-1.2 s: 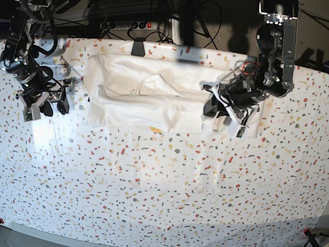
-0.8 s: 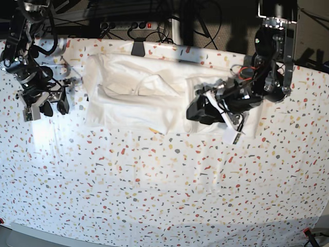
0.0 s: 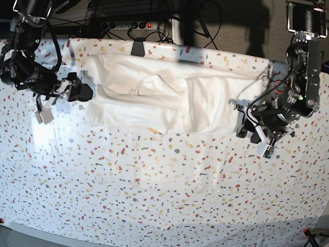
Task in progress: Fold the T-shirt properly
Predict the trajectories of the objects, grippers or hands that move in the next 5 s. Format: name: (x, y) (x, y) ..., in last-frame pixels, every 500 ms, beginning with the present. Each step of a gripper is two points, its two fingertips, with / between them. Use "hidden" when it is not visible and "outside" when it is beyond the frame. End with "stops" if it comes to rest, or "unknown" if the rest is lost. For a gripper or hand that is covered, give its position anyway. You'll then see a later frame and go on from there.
white T-shirt: (171, 96) (171, 96) (162, 99) (155, 103) (170, 108) (183, 111) (183, 109) (184, 107) (184, 107) (191, 110) (200, 118)
robot's left gripper: (248, 139)/(236, 133) (247, 140)/(235, 134) (246, 135)/(235, 130) (252, 116)/(241, 110) (225, 105)/(214, 98) (225, 105)/(214, 98) (226, 107)/(215, 99) (277, 138)/(265, 134) (228, 93)/(228, 93) (224, 101)/(224, 101) (224, 145)/(224, 145)
robot's right gripper: (89, 104)/(79, 107) (106, 105)/(97, 104) (106, 108)/(105, 108) (81, 124)/(80, 124) (164, 131)/(163, 132) (221, 122)/(220, 123) (256, 121)/(243, 134) (214, 166)/(206, 171) (181, 165)/(180, 165) (166, 140)/(166, 141) (189, 114)/(188, 114)

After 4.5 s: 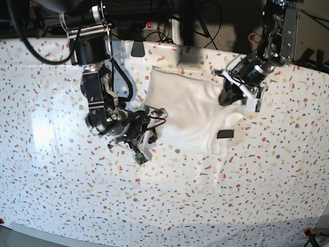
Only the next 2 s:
white T-shirt: (191, 110) (200, 118) (205, 123) stops
robot's left gripper: (224, 101)/(224, 101) (224, 145)/(224, 145) (249, 160)/(249, 160) (278, 74)/(278, 74) (275, 11)/(275, 11)
robot's right gripper: (166, 140)/(166, 141) (189, 114)/(188, 114) (149, 117)/(148, 117) (108, 38)/(107, 38) outside

